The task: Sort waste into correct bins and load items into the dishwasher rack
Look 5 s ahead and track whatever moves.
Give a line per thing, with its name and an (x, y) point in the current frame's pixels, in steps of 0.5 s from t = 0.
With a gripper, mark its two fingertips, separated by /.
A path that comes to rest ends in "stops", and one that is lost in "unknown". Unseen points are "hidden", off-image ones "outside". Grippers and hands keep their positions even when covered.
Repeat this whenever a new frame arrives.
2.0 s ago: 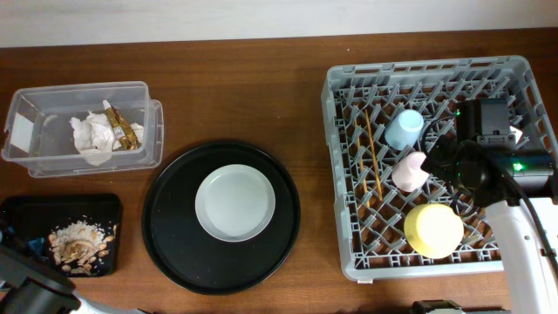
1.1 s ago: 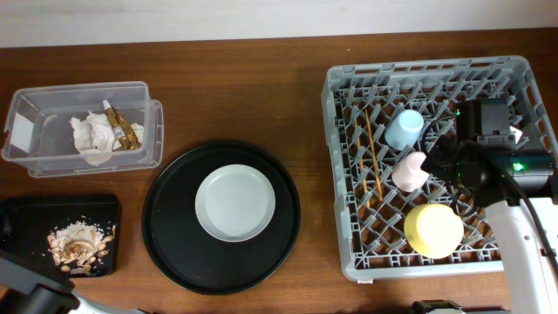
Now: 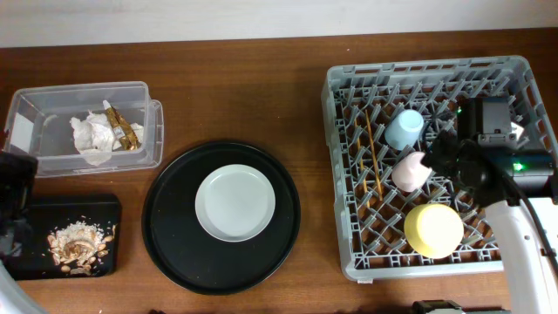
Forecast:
small white plate: (235, 202) (235, 202) (235, 202) (235, 203) (280, 150) (350, 105) hidden (376, 130) (376, 130) (378, 130) (383, 129)
robot's left gripper: (22, 216)/(33, 158) (14, 228)/(26, 169) stops
robot's right gripper: (439, 155)/(486, 181) (287, 169)/(327, 165) (258, 203)/(287, 196) (267, 203)/(277, 201) (293, 176)/(293, 176) (417, 115)/(417, 115) (412, 109)/(412, 109) (384, 107)/(401, 108) (364, 101)/(364, 101) (345, 127)/(345, 127) (346, 136)/(346, 136)

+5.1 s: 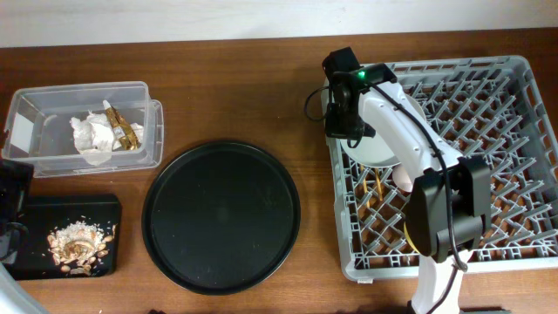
small white plate: (384, 128) (373, 127) (371, 125) (361, 139) (361, 155) stops
robot's right gripper: (346, 135)/(346, 135) (342, 129)/(342, 129) (428, 98)/(428, 98) (388, 117)/(388, 117) (395, 143)/(395, 143) (406, 232)/(434, 228) (403, 267)/(452, 256) (376, 205)/(420, 187) (371, 200)/(414, 185) (387, 193)/(433, 187) (388, 192)/(434, 187)

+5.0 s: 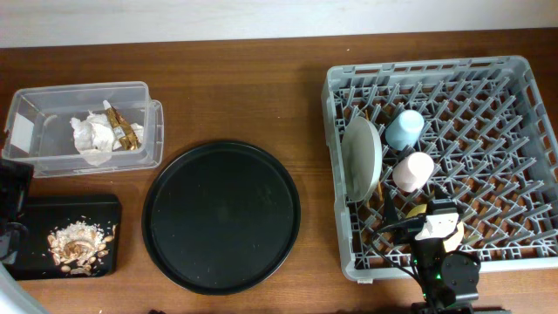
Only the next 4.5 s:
robot's left gripper: (14, 228)/(26, 169) (14, 228)/(26, 169) (38, 231)/(61, 175) (110, 224)/(144, 191) (128, 210)/(169, 194) (141, 200)/(189, 199) stops

